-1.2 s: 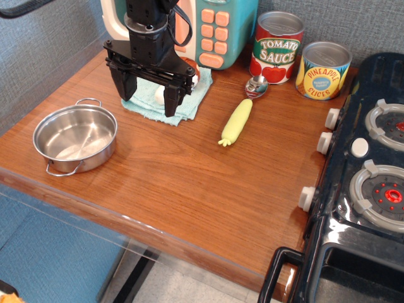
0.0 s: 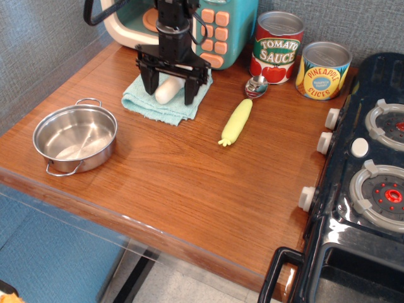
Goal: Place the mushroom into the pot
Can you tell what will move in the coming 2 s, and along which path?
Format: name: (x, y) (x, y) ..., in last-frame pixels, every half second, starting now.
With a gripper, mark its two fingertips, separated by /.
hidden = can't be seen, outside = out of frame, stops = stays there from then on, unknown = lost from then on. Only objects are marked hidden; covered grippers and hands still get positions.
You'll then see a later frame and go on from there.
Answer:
toy mushroom with brown cap and white stem: (179, 80) (172, 77) (140, 81) (87, 111) (76, 116)
black robot gripper: (151, 94)/(188, 104) (150, 91)/(171, 97) (118, 97)/(137, 103) (63, 125)/(85, 133) (48, 131)/(74, 139)

